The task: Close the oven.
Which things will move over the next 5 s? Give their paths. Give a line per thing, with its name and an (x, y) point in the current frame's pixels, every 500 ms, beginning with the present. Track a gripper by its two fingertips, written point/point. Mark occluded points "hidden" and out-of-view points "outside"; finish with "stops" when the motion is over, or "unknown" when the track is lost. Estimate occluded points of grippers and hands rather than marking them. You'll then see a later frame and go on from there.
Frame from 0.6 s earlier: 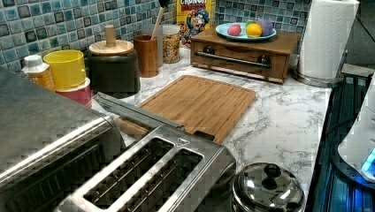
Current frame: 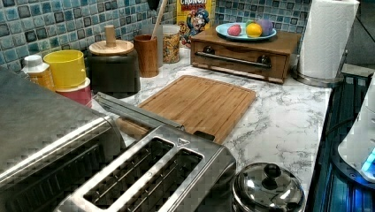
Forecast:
black robot gripper: (155, 10)/(152, 8) (163, 38)/(159, 36) (171, 66)/(167, 63) (172, 85)/(168, 82) (161, 91)/(157, 88) (160, 108)/(157, 105) (151, 112)/(146, 108) (144, 114)/(140, 111) (146, 118)/(141, 115) (146, 117)/(140, 115) (144, 113)/(138, 111)

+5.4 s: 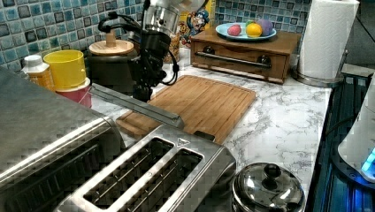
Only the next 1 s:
glass toaster oven door: (124, 118) (114, 110) (93, 106)
black robot gripper: (142, 108)/(137, 106) (126, 97)/(120, 95) (92, 88)/(87, 86)

